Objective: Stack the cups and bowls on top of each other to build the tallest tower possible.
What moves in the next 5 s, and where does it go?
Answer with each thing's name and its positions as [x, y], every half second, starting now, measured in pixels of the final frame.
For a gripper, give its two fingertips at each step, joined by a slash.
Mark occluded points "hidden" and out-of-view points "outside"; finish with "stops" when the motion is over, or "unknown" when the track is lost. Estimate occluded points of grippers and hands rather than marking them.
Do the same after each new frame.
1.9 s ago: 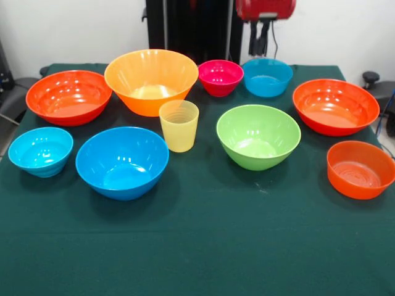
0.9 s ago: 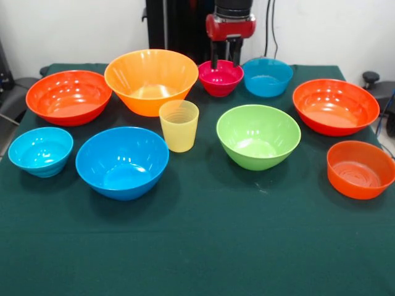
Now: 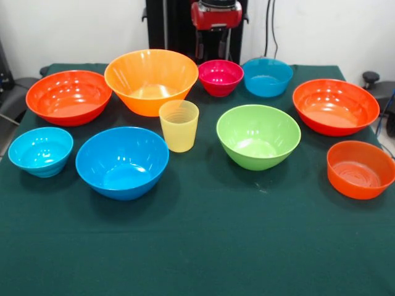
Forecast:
small pink bowl: [220, 77] [220, 77] [219, 76] [214, 73] [214, 72] [217, 77] [218, 81] [221, 80] [224, 82] [224, 83] [219, 82]
translucent blue bowl: [267, 76] [267, 76] [267, 76] [267, 76] [267, 76] [267, 76] [267, 76] [267, 76] [268, 76] [267, 75] [257, 69]
gripper: [222, 55]/[206, 57] [226, 56]/[211, 58] [222, 62]/[208, 65] [219, 72]/[206, 74] [219, 72]/[205, 74] [219, 67]/[205, 69] [218, 58]/[203, 59] [229, 59]/[214, 60] [245, 61]/[230, 62] [247, 72]/[233, 74] [241, 82]/[232, 84]

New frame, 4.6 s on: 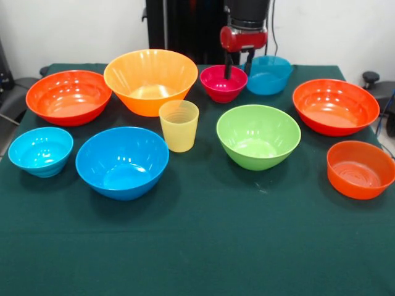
small pink bowl: [223, 83] [218, 82] [217, 83] [215, 78] [204, 49] [209, 39] [205, 29] [200, 20] [197, 20] [189, 28] [177, 35]
translucent blue bowl: [267, 75] [255, 67] [254, 68] [254, 78] [248, 58] [255, 48] [255, 36] [253, 26] [248, 24] [237, 30] [226, 36]
large orange bowl: [151, 81] [151, 81] [151, 81] [149, 81] [139, 74] [152, 80] stops
shallow red-orange bowl: [69, 97] [69, 97] [69, 97] [68, 97] [59, 98] stops
gripper: [247, 75]/[233, 76] [238, 83]/[234, 83] [236, 82]/[233, 83] [236, 77]/[235, 77] [228, 47]/[228, 47] [234, 37]/[234, 37] [240, 32]/[240, 32] [225, 10]/[225, 10] [226, 15]/[226, 15] [215, 23]/[215, 23] [203, 30]/[203, 30]

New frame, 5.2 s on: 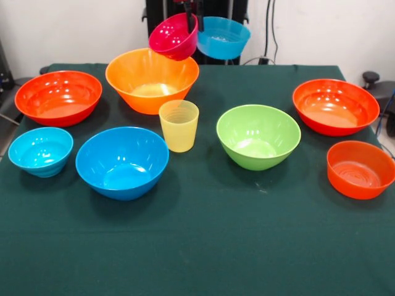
small pink bowl: [174, 37] [164, 39] [147, 38] [138, 40] [140, 52] [148, 86] [144, 87] stops
translucent blue bowl: [223, 38] [214, 39] [199, 38] [192, 39] [198, 53] [220, 93] stops
gripper: [199, 32]/[199, 32] [188, 34]/[188, 34] [172, 32]/[172, 32] [164, 34]/[164, 34] [168, 38]/[167, 38] [179, 37]/[159, 42] [181, 37]/[161, 41] [190, 35]/[169, 39] [220, 38]/[203, 42] [272, 49]/[258, 54] [262, 54]/[247, 58]

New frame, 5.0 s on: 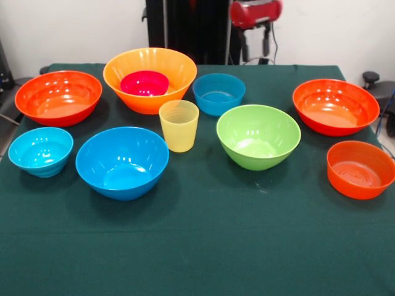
gripper: [264, 54]/[249, 59] [223, 48]/[206, 48] [209, 43]/[192, 42] [198, 44]/[181, 42] [202, 49]/[185, 48] [220, 48]/[202, 47] [246, 48]/[229, 48] [256, 62]/[241, 63] [244, 69]/[229, 71] [234, 75]/[219, 77] [235, 80]/[220, 81]

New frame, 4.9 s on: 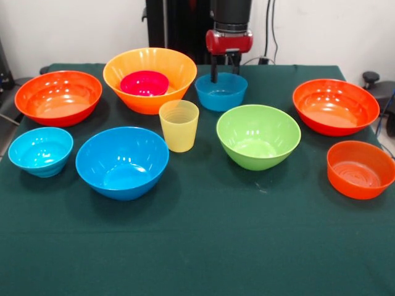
small pink bowl: [144, 87] [140, 85] [137, 84] [128, 70] [138, 75] stops
translucent blue bowl: [221, 91] [208, 88] [203, 88] [189, 57] [178, 18] [191, 13] [189, 14] [175, 22] [172, 32] [175, 40] [134, 62]
large orange bowl: [150, 80] [143, 77] [139, 76] [127, 64] [139, 68] stops
gripper: [235, 79]/[220, 81] [226, 80]/[226, 80] [226, 79]/[226, 79] [218, 52]/[218, 52] [209, 11]/[209, 11] outside outside [205, 13]/[205, 13] [200, 22]/[200, 22] [205, 26]/[197, 28] [207, 25]/[191, 29]

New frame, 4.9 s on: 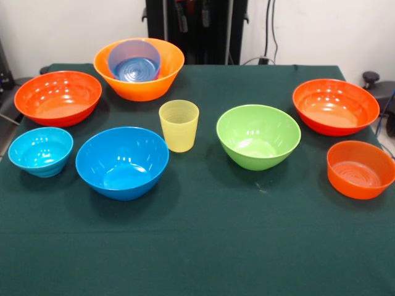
gripper: [208, 25]/[191, 29] [208, 25]/[191, 29] [219, 35]/[203, 40] [229, 53]/[213, 58] [228, 57]/[212, 63] [227, 56]/[211, 61] [235, 48]/[216, 51] [262, 56]/[242, 58] [294, 83]/[272, 87] [315, 100]/[293, 105] [327, 102]/[307, 107]

